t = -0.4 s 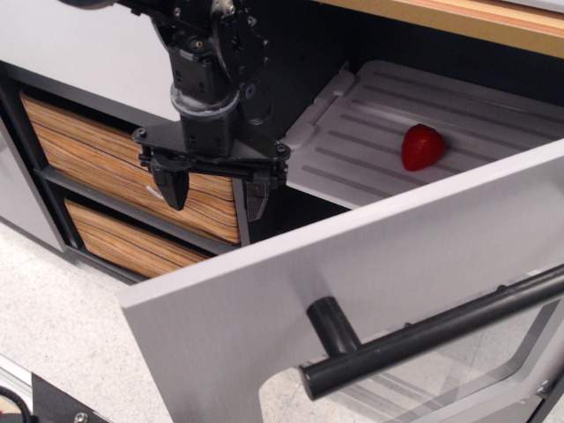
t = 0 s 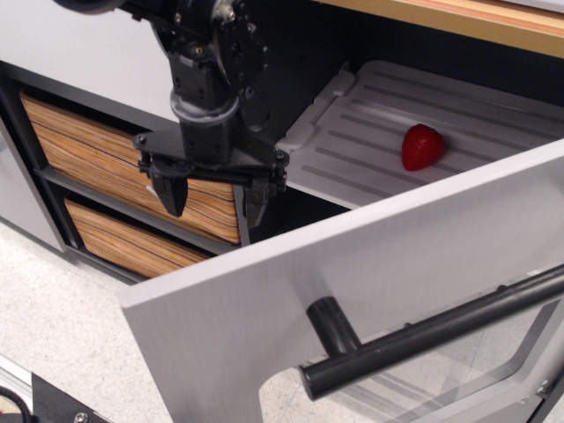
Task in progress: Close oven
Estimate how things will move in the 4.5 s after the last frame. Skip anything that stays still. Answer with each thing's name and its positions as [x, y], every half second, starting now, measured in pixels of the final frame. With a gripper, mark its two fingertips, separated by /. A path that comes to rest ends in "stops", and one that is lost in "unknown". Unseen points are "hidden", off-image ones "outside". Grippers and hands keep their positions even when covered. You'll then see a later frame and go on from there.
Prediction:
gray oven door with window and black handle: [388, 339] [388, 339] [388, 339] [386, 334] [375, 306] [364, 279] [367, 247] [373, 217] [385, 203] [398, 192]
black robot gripper: [176, 216]/[253, 226] [260, 198]/[358, 198] [344, 180]/[464, 169] [408, 171]/[544, 151] [397, 196]/[525, 176] [386, 221]/[505, 200] [362, 276]/[479, 269] [347, 322]/[462, 325] [348, 302]/[452, 303] [350, 268]/[441, 265]

